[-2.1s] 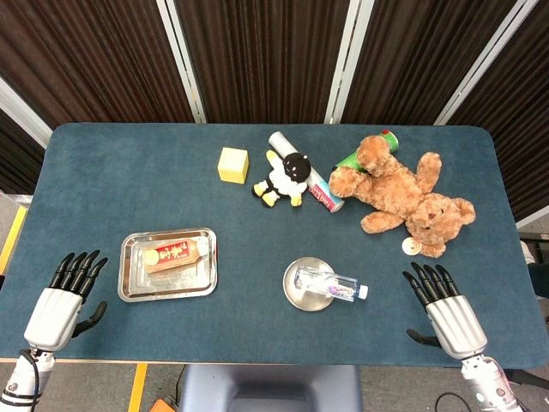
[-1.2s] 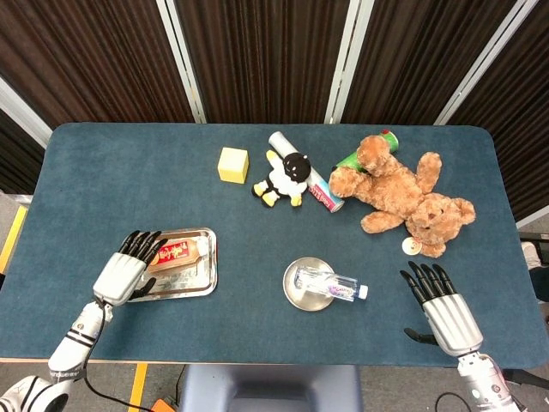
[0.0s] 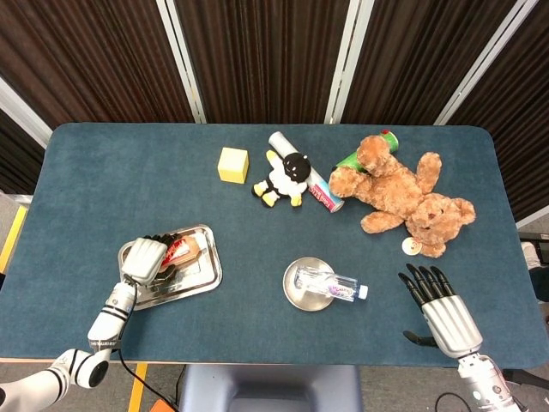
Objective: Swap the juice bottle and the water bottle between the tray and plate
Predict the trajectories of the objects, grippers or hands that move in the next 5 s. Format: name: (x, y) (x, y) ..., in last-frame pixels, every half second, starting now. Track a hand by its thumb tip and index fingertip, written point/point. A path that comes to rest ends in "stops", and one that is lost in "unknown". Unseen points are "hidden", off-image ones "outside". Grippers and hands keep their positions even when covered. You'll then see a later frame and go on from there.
juice bottle with red label: (175, 253) (198, 224) (250, 223) (280, 234) stops
clear water bottle: (330, 284) (330, 284) (330, 284) (330, 284) (330, 284) (330, 284) (330, 284) (330, 284) (327, 286) (295, 300) (254, 307)
left robot hand: (174, 267)/(180, 235) (196, 239)/(203, 209) (246, 237)/(258, 208) (274, 246)/(288, 217) (266, 242)/(285, 209) (218, 271)/(238, 236) (123, 294)/(129, 253) (114, 288)/(118, 247) (112, 287)/(115, 245) (111, 284)/(114, 243) (108, 283)/(110, 241)
right robot hand: (404, 332)/(399, 274) (407, 327)/(405, 269) (408, 323)/(406, 264) (406, 324)/(403, 265) (403, 329)/(398, 270) (371, 329)/(362, 270) (345, 312)/(331, 257) (329, 302)/(320, 259) (323, 300)/(318, 265) (292, 311)/(285, 279) (255, 327)/(236, 294)

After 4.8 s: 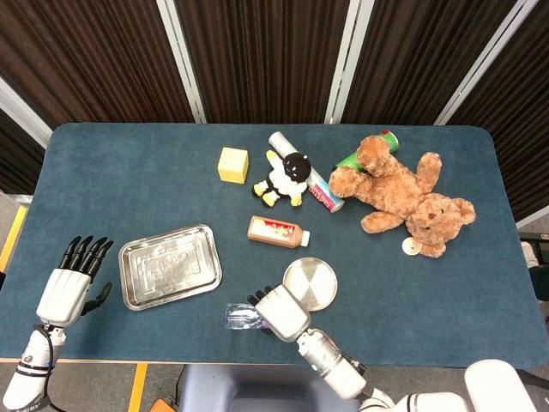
juice bottle with red label: (278, 233) (278, 233) (278, 233) (278, 233) (278, 233) (278, 233) (271, 233) (300, 252) (320, 275) stops
clear water bottle: (261, 317) (244, 292) (244, 310) (244, 320) stops
left robot hand: (110, 283)/(112, 241) (106, 282)/(107, 240) (105, 282)/(106, 240) (105, 281)/(106, 239) (100, 277)/(101, 235) (100, 278)/(102, 236) (100, 278)/(102, 236) (108, 283)/(111, 242) (111, 285)/(115, 244) (111, 287)/(115, 245) (134, 302)/(144, 262)
right robot hand: (262, 329)/(249, 298) (246, 324)/(216, 288) (259, 307)/(235, 264) (264, 259)/(250, 211) (262, 252)/(251, 206) (265, 247)/(262, 213) (262, 245)/(258, 211) (291, 265)/(286, 231) (311, 288)/(302, 254) (316, 301)/(300, 257) (352, 308)/(338, 251)

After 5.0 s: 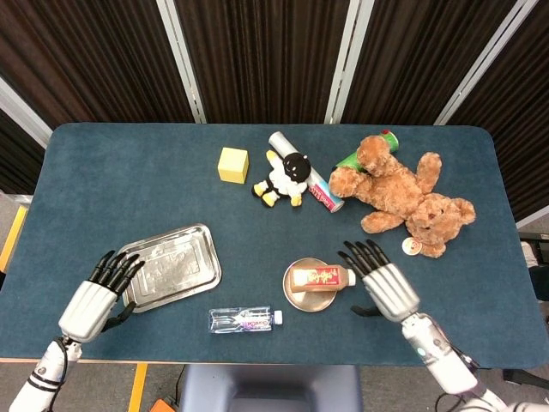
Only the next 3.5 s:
clear water bottle: (244, 320) (244, 320) (244, 320) (244, 319) (229, 293) (193, 260) (174, 255) (176, 257)
left robot hand: (134, 302)/(144, 262) (196, 342)/(221, 303) (232, 345)/(258, 310) (236, 335)/(257, 304) (219, 308)/(236, 277) (187, 276)/(199, 243) (171, 270)/(182, 237) (167, 273)/(178, 233)
right robot hand: (352, 308)/(338, 251) (389, 318)/(387, 259) (398, 322)/(398, 260) (398, 323)/(397, 261) (396, 323)/(395, 262) (393, 324)/(391, 264) (391, 326)/(388, 266) (392, 327)/(388, 267)

